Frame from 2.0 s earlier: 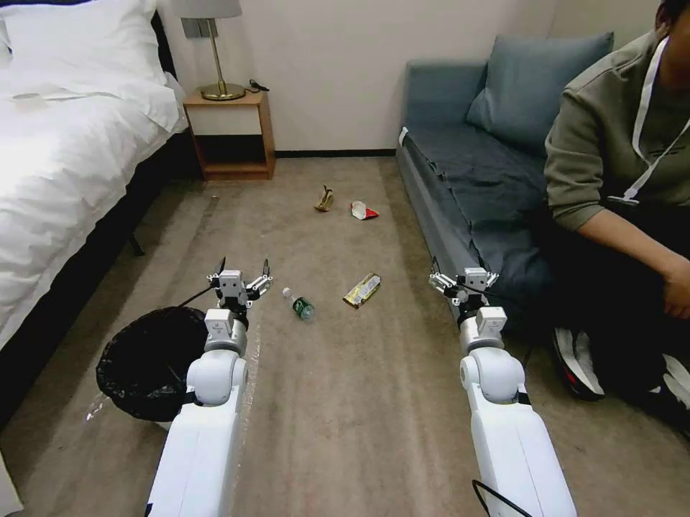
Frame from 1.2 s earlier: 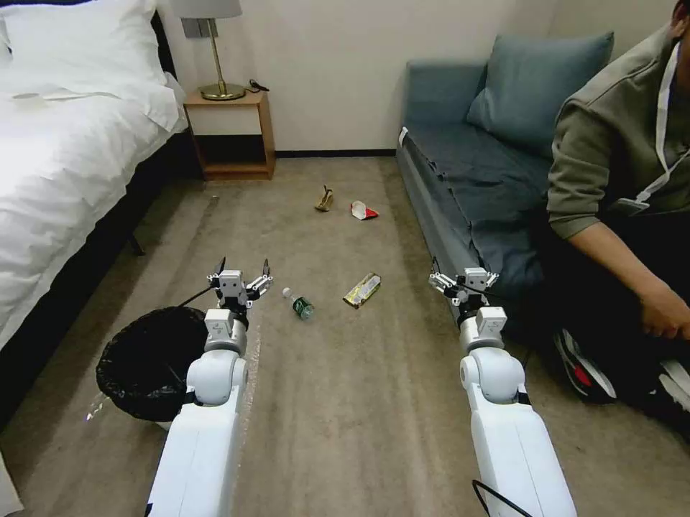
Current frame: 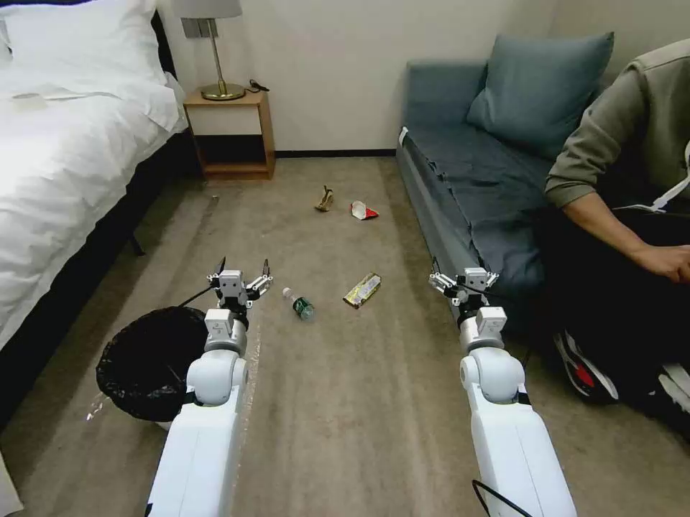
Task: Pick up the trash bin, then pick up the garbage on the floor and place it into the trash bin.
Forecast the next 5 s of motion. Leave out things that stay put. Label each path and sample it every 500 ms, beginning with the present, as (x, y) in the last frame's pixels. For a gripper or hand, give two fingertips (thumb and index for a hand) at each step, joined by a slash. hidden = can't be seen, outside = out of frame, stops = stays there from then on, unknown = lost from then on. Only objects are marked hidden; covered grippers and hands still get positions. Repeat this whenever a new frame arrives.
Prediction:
person's hand: (689, 264)/(689, 283) (689, 265)/(689, 285) (689, 279)/(689, 303) (689, 279)/(689, 303) (689, 280)/(689, 303) (689, 282)/(689, 303) (689, 289)/(689, 306) stops
robot's left gripper: (224, 263)/(267, 264) (224, 263)/(267, 264) (220, 261)/(264, 261) (188, 242)/(242, 240) (162, 247)/(217, 244) (97, 311)/(153, 294) (62, 357)/(117, 327) (63, 400)/(108, 362) (101, 392)/(140, 358) (108, 395)/(129, 376) (115, 388)/(117, 386)
robot's right gripper: (478, 258)/(434, 259) (478, 258)/(434, 259) (485, 260)/(440, 260) (562, 271)/(504, 268) (521, 264)/(466, 271) (499, 274)/(446, 284) (501, 278)/(447, 289) (501, 285)/(447, 295) (497, 291)/(444, 303) stops

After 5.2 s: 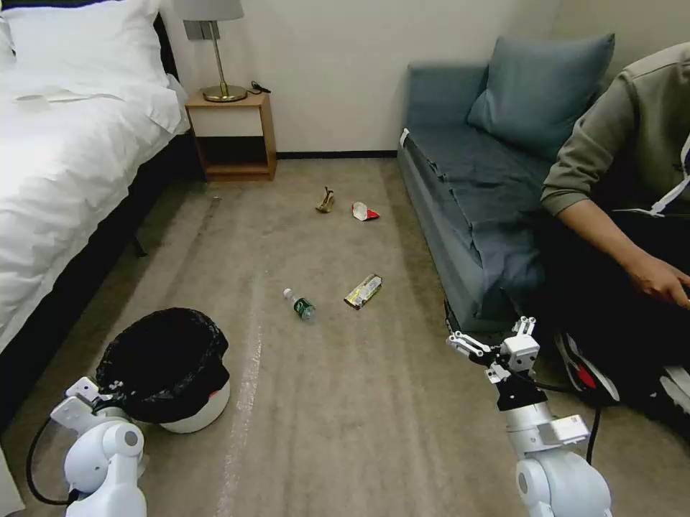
white trash bin with black liner: (164, 371) (151, 337) (144, 323) stops
yellow and silver snack wrapper: (362, 290) (362, 290) (362, 290) (362, 290) (362, 290) (364, 300) (366, 309) (367, 321) (367, 334) (368, 350) (369, 370)
plastic bottle with green label: (300, 305) (300, 305) (300, 305) (300, 305) (300, 305) (299, 316) (299, 327) (297, 341) (295, 356) (292, 374) (288, 396)
person's hand: (689, 293)/(689, 310) (689, 294)/(689, 310) (689, 296)/(689, 311) (689, 297)/(689, 313) (689, 298)/(689, 314) (689, 309)/(689, 326) (689, 319)/(689, 338) outside outside outside outside
robot's left gripper: (115, 389)/(117, 387) (93, 348)/(96, 347) (56, 320)/(60, 318) (62, 325)/(65, 323) (64, 328)/(67, 326) stops
robot's right gripper: (501, 292)/(446, 304) (511, 286)/(454, 295) (517, 276)/(459, 279) (520, 276)/(459, 283) (512, 282)/(453, 291) (515, 285)/(456, 294) (513, 286)/(455, 295) (515, 288)/(457, 296) stops

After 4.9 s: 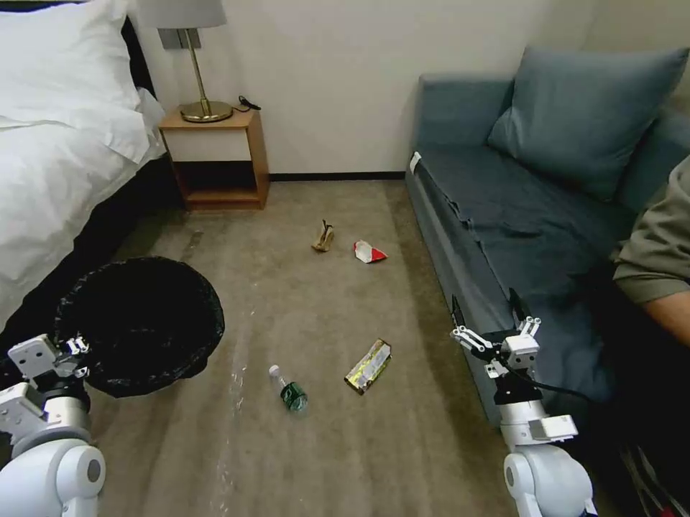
white trash bin with black liner: (139, 326) (141, 327) (143, 328) (147, 329) (163, 333) (177, 341) (174, 351) (166, 357) (159, 360) (151, 362) (141, 362)
yellow and silver snack wrapper: (369, 365) (370, 387) (371, 409) (372, 427) stops
plastic bottle with green label: (289, 391) (286, 416) (283, 442) (280, 462) stops
robot's left gripper: (68, 331)/(72, 329) (76, 330)/(80, 328) (72, 330)/(75, 328) (75, 331)/(79, 330) (103, 326)/(106, 325) (119, 339)/(122, 338) (106, 353)/(109, 352) (103, 362)/(106, 361) (94, 362)/(97, 361) (82, 364)/(86, 362) (69, 365)/(72, 363)
robot's right gripper: (509, 291)/(453, 299) (514, 291)/(457, 299) (517, 292)/(460, 301) (516, 286)/(456, 297) (481, 276)/(429, 288) (437, 327)/(396, 333) (392, 416)/(352, 422) (373, 435)/(334, 440) (380, 438)/(343, 443) (383, 425)/(347, 430) (388, 423)/(354, 428)

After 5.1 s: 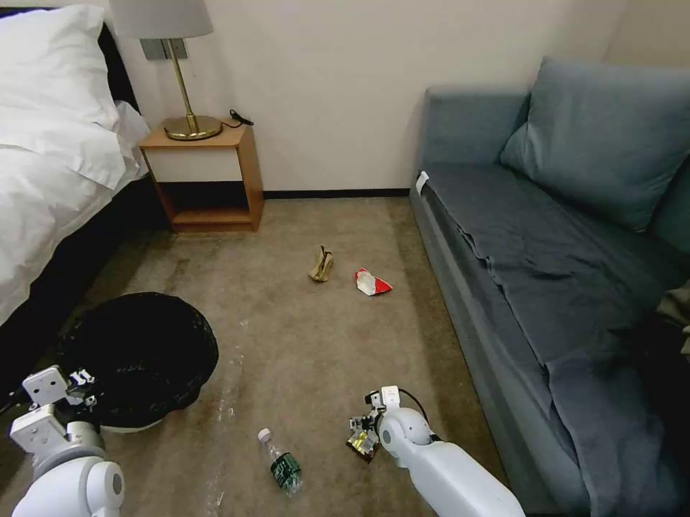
robot's right gripper: (388, 423)/(354, 427) (392, 423)/(359, 428) (383, 407)/(364, 409) (380, 411)/(373, 412) (378, 414)/(374, 414) (372, 417)/(372, 417) (382, 406)/(366, 409) (390, 411)/(355, 416) (398, 417)/(363, 421) (387, 418)/(360, 422) (381, 419)/(365, 421)

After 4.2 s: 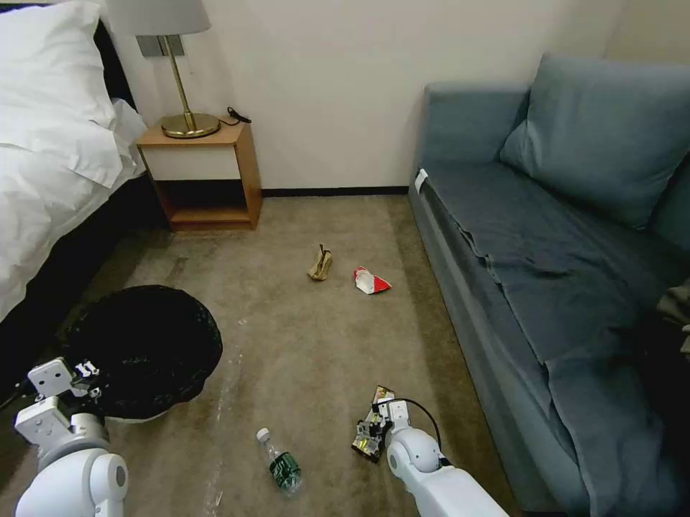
white trash bin with black liner: (143, 353) (142, 355) (141, 356) (142, 357) (146, 359) (150, 358) (156, 355) (165, 354) (167, 354) (164, 354) (157, 354)
yellow and silver snack wrapper: (375, 424) (376, 422) (376, 419) (378, 415) (364, 363) (290, 275) (195, 264) (175, 302) (176, 317) hidden hidden
robot's left gripper: (73, 357)/(76, 356) (64, 363)/(68, 361) (67, 363)/(70, 361) (70, 364)/(73, 362) (75, 364)/(79, 363) (82, 365)/(85, 363) (93, 359)/(96, 358) (101, 359)/(104, 358) (106, 357)/(109, 355) (99, 359)/(102, 357) (92, 358)/(95, 356)
robot's right gripper: (394, 418)/(360, 423) (383, 418)/(362, 422) (379, 419)/(370, 421) (375, 419)/(375, 419) (378, 389)/(377, 389) (294, 260)/(294, 260) (176, 274)/(176, 274) (179, 316)/(179, 316) (185, 325)/(181, 328) (191, 306)/(162, 329) (235, 244)/(192, 270)

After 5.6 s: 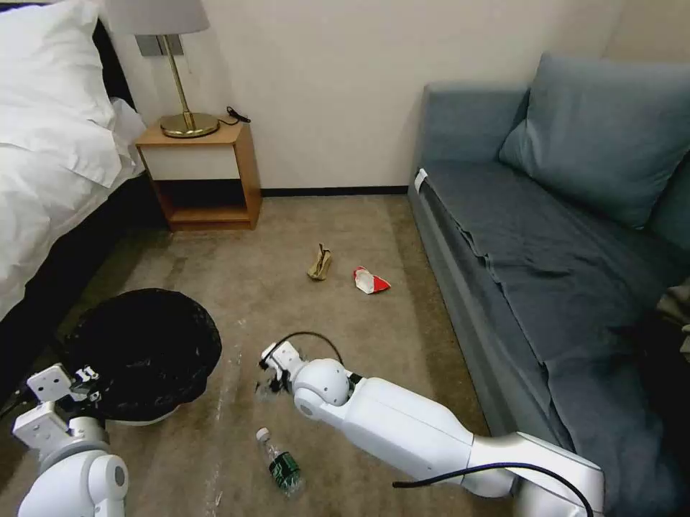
white trash bin with black liner: (143, 357) (141, 359) (139, 362) (135, 365) (125, 369) (128, 369) (135, 365) (143, 363) (152, 358) stops
plastic bottle with green label: (280, 462) hidden hidden hidden (280, 461) (275, 428) (242, 304) (207, 269) (180, 317) (170, 332) (165, 350)
robot's left gripper: (73, 364)/(77, 362) (65, 370)/(68, 368) (67, 372)/(71, 371) (65, 374)/(68, 372) (53, 379)/(56, 377) (57, 376)/(60, 374) (65, 375)/(68, 373) (78, 370)/(82, 369) (89, 363)/(92, 361) stops
robot's right gripper: (289, 358)/(258, 386) (285, 421)/(251, 452) (279, 432)/(246, 464) (290, 441)/(260, 474) (290, 452)/(272, 473) (284, 425)/(277, 432) (253, 292)/(245, 296) (208, 263)/(198, 267) (184, 321)/(175, 327) (184, 336)/(166, 352) (197, 317)/(154, 350)

